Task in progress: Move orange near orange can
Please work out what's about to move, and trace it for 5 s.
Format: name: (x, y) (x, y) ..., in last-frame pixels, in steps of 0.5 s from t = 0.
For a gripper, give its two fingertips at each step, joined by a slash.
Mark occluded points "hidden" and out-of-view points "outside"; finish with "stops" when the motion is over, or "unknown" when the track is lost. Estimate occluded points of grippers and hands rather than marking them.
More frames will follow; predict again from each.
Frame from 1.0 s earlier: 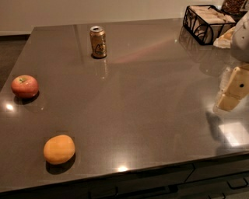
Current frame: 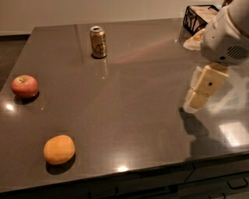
orange fruit: (59, 150) (59, 150) (59, 150) (59, 150) (59, 150) (59, 150) (59, 150) (59, 150) (59, 150) (67, 136) (81, 110)
robot gripper: (188, 110)/(184, 46) (161, 126)/(153, 58) (134, 141)/(121, 70) (111, 155)/(95, 82) (98, 167)/(80, 94) (86, 178)/(66, 105) (77, 187)/(54, 115) (71, 176)/(56, 127) (65, 164)/(58, 138) (71, 148)/(66, 124) (82, 121)/(80, 100)

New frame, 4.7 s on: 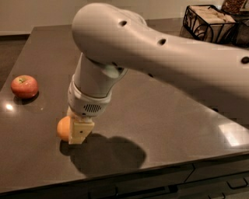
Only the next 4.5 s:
orange fruit: (71, 129) (86, 100) (96, 82) (104, 69) (105, 63) (104, 60) (102, 58) (101, 59) stops
robot gripper: (74, 140)/(70, 118) (86, 112)/(85, 91) (94, 92)/(95, 74) (100, 77)/(104, 63) (100, 70)/(107, 57) (98, 67)/(105, 55) (96, 64)/(104, 53) (95, 66)/(103, 54) (95, 67)/(104, 55) (93, 69)/(106, 53)

